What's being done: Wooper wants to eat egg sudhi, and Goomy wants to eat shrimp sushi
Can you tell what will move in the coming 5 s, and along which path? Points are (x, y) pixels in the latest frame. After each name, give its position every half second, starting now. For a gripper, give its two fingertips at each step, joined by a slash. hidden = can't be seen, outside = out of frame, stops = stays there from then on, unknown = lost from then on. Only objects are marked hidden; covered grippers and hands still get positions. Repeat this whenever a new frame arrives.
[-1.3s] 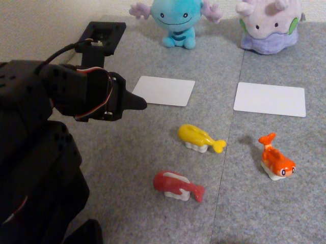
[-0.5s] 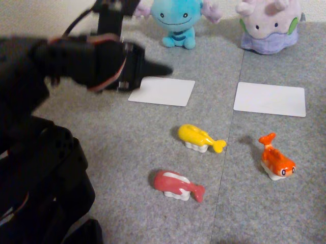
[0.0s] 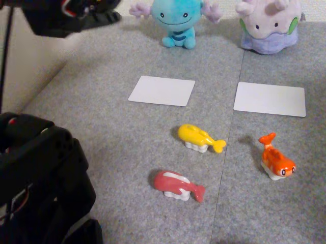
yellow fish sushi toy: (199, 138) (199, 138) (199, 138) (199, 138) (199, 138) (196, 143) (166, 133) (161, 103) (156, 73) (155, 67) (156, 78)
gripper: (124, 22)/(143, 6) (135, 43)/(157, 29) (173, 118)/(193, 105) (179, 148)/(194, 138) (183, 154)/(195, 146) (184, 152)/(185, 151) (159, 146)/(160, 145) (113, 108)/(114, 108) (126, 69)/(127, 69) (164, 82)/(166, 82) (154, 78)/(155, 78)

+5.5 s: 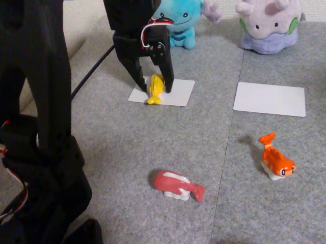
orange fish sushi toy: (276, 160) (276, 160) (276, 160) (276, 160) (276, 160) (276, 160) (276, 160) (276, 160) (275, 158) (268, 152) (267, 101)
gripper: (152, 98)/(161, 98) (150, 61)/(169, 60) (179, 38)/(205, 34) (241, 121)/(268, 115) (263, 155)/(288, 148) (266, 168)/(291, 163) (263, 168)/(286, 162) (260, 174)/(283, 169) (266, 173)/(271, 172) (263, 172)/(264, 172) (253, 108)/(255, 108)

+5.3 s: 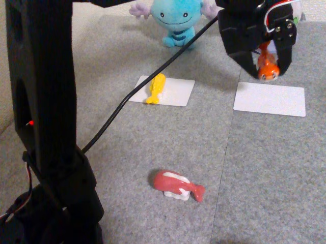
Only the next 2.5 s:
orange fish sushi toy: (267, 64) (271, 81) (270, 90) (272, 93) stops
gripper: (265, 76)/(267, 76) (270, 95)/(271, 95) (267, 103)/(271, 103) (267, 104)/(287, 100) (214, 47)/(234, 42) (144, 32)/(164, 25)

